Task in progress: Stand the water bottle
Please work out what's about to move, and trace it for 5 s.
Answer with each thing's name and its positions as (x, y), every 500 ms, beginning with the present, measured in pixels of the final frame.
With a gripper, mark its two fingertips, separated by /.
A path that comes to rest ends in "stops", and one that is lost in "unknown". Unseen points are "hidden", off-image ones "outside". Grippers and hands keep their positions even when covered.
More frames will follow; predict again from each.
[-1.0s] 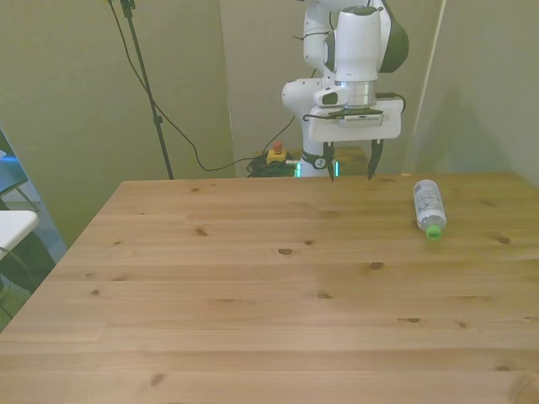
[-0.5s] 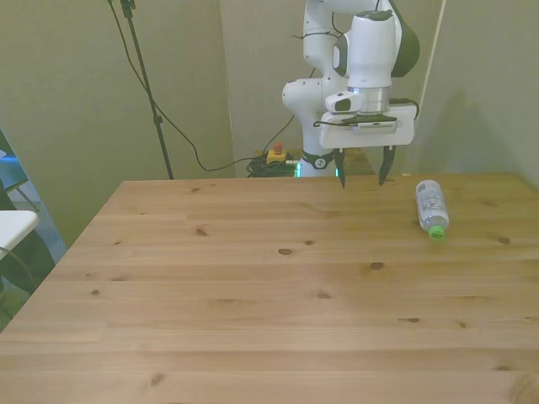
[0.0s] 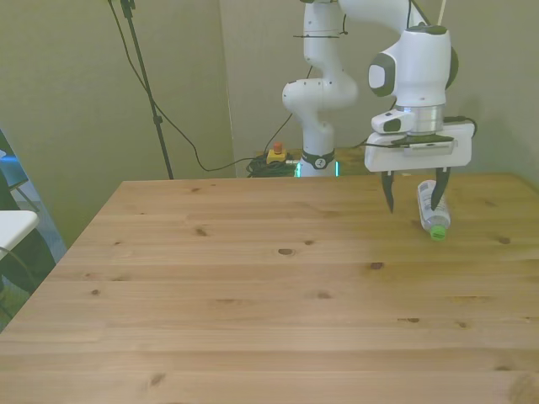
plastic water bottle with green cap: (434, 209) (434, 209) (434, 209) (433, 209) (432, 209) (429, 208) (421, 203) (412, 199) (397, 198) (356, 209) (330, 232)
gripper: (396, 209)/(434, 207) (425, 223)/(466, 221) (420, 230)/(460, 230) (418, 232)/(458, 233) (422, 232)/(451, 233) (422, 235)/(435, 235) (423, 231)/(434, 231) (435, 196)/(447, 196) (393, 175)/(407, 176) (346, 171)/(360, 172) (314, 198)/(328, 201)

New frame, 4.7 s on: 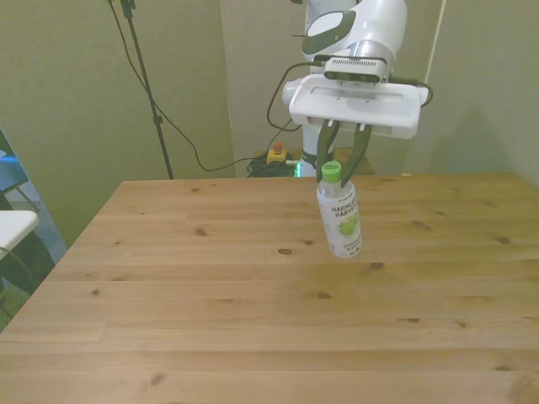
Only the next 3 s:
plastic water bottle with green cap: (339, 214) (324, 244) (318, 262) (318, 272) (324, 266) stops
gripper: (325, 177)/(339, 179) (309, 212)/(323, 216) (299, 232)/(313, 238) (305, 237)/(319, 243) (297, 233)/(326, 244) (313, 205)/(361, 215) (363, 169)/(409, 172)

